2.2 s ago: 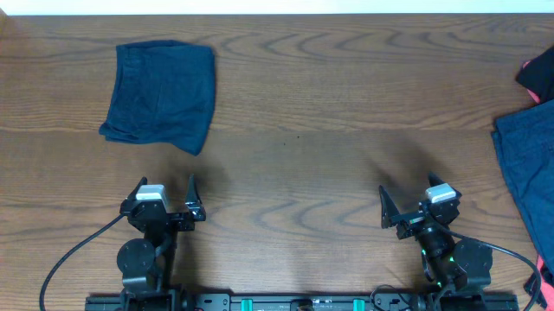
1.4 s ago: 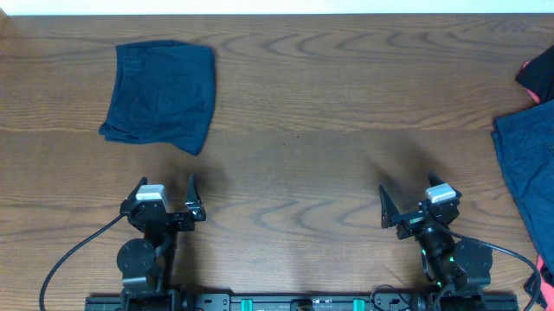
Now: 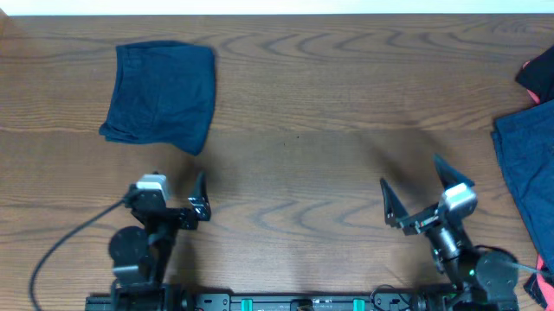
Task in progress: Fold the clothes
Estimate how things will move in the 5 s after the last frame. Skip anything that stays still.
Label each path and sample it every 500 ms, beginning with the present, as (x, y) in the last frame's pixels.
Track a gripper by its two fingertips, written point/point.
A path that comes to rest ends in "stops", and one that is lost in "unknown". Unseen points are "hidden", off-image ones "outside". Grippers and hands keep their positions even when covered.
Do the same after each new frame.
navy blue shorts: (540, 173) (540, 173) (540, 173) (540, 173) (540, 173) (540, 173) (540, 173) (540, 173) (540, 170) (516, 145) (445, 121)
robot's left gripper: (158, 172)/(202, 173) (158, 172)/(201, 166) (165, 173)/(206, 165) (166, 179)/(207, 168) (167, 182)/(207, 171) (167, 185)/(207, 174) (167, 185)/(207, 174) (167, 185)/(207, 174) (169, 185)/(209, 174) (171, 185)/(211, 173) (170, 178)/(209, 167)
robot's right gripper: (383, 178)/(430, 156) (367, 132)/(405, 121) (424, 91)/(466, 104) (486, 113)/(523, 137) (486, 138)/(516, 154) (504, 147)/(521, 156) (489, 129)/(520, 144) (494, 134)/(518, 146) (509, 144)/(509, 144) (530, 71)/(530, 71) (335, 78)/(341, 77)

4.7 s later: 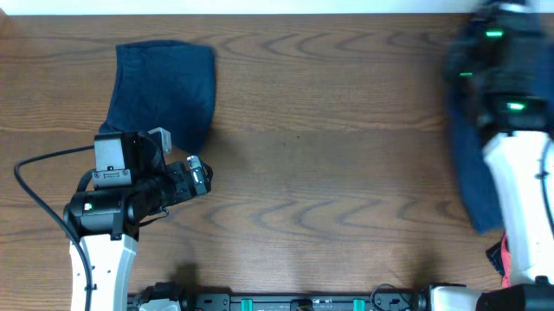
navy blue shorts: (500, 130) (409, 116) (369, 113) (369, 115) (377, 119) (382, 121) (376, 124) (349, 137) (343, 140) stops
robot's left gripper: (171, 183)/(211, 172) (169, 176)/(209, 166) (177, 170)/(209, 162) (205, 158)/(228, 155) (226, 137)/(253, 137) (277, 118)/(290, 119) (277, 135)/(281, 135) (234, 155)/(239, 155) (211, 140)/(252, 140) (211, 144)/(251, 144) (211, 144)/(251, 144)
robot's right gripper: (454, 47)/(454, 47) (293, 102)/(325, 91) (392, 110)/(410, 114) (419, 144)/(425, 147) (434, 147)/(444, 153) (429, 104)/(449, 115) (423, 113)/(445, 123) (444, 128)/(457, 136) (401, 163)/(427, 178) (400, 181)/(422, 194) (394, 180)/(404, 186)

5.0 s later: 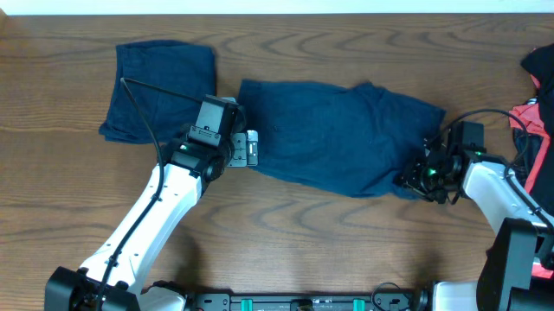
robot's right gripper: (394, 180)/(404, 186) (389, 184)/(411, 195) (390, 188)/(399, 194) (394, 188)/(394, 188) (392, 167)/(408, 174) (405, 188)/(421, 196) (406, 185)/(419, 193) (405, 176)/(407, 178) (405, 175)/(405, 175) (396, 154)/(400, 157) (416, 175)/(421, 179)

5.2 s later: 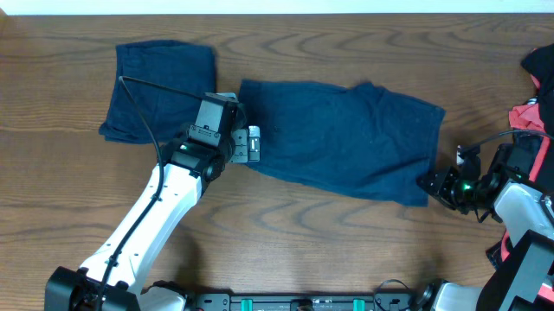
robot's right gripper: (419, 182)/(425, 186) (419, 183)/(427, 189) (413, 176)/(423, 182) (414, 183)/(414, 183) (431, 164)/(431, 164) (432, 174)/(439, 178) (407, 169)/(417, 174) (418, 167)/(427, 171) (417, 167)/(432, 173) (412, 171)/(425, 176) (408, 175)/(413, 177)

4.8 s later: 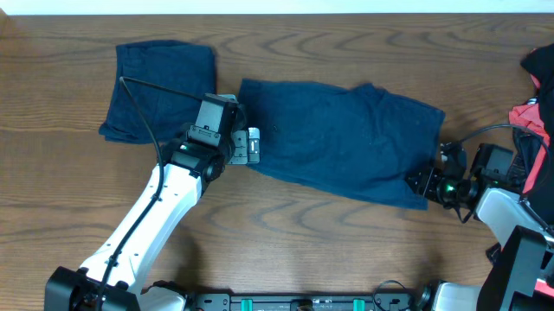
navy blue shorts: (343, 142) (343, 142) (343, 143) (344, 144) (344, 144) (344, 144) (344, 144) (342, 147) (339, 159) (341, 155) (346, 138)
robot's left gripper: (211, 140)/(253, 141) (211, 140)/(253, 141) (210, 143)/(252, 144) (215, 154)/(253, 154) (222, 149)/(242, 148) (209, 151)/(235, 142) (223, 153)/(242, 142) (234, 148)/(234, 148) (217, 140)/(218, 140) (219, 112)/(220, 112) (232, 62)/(233, 62)
robot's right gripper: (407, 177)/(419, 182) (408, 176)/(408, 176) (408, 185)/(408, 185) (406, 163)/(406, 163) (416, 149)/(416, 149) (417, 150)/(417, 150) (417, 150)/(417, 150) (419, 149)/(419, 149) (444, 130)/(444, 130) (462, 92)/(462, 92) (450, 49)/(450, 49)

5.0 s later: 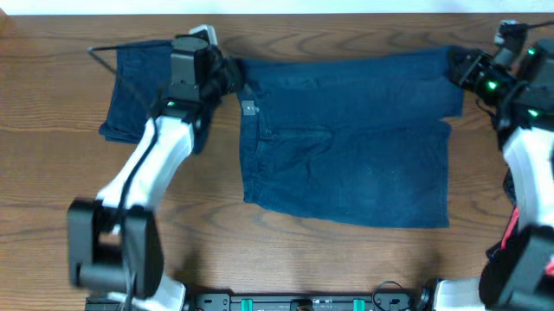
navy blue shorts: (346, 138) (350, 136) (352, 134) (352, 134) (352, 134) (352, 134) (354, 135) (335, 140) (328, 141) stops
robot's left gripper: (232, 62)/(233, 62) (180, 76)/(213, 58) (193, 131)/(231, 120) (249, 121)/(275, 126) (257, 123)/(270, 126) (264, 127)/(274, 130) (273, 132)/(274, 132) (252, 125)/(253, 125) (239, 126)/(249, 128) (236, 149)/(248, 152) (234, 166)/(241, 167)
robot's right gripper: (450, 49)/(450, 49) (449, 46)/(472, 63) (433, 125)/(456, 153) (435, 147)/(453, 165) (397, 136)/(413, 145) (396, 137)/(411, 145) (396, 137)/(411, 145) (397, 137)/(413, 145) (414, 144)/(436, 155) (412, 165)/(437, 179) (419, 183)/(433, 192)

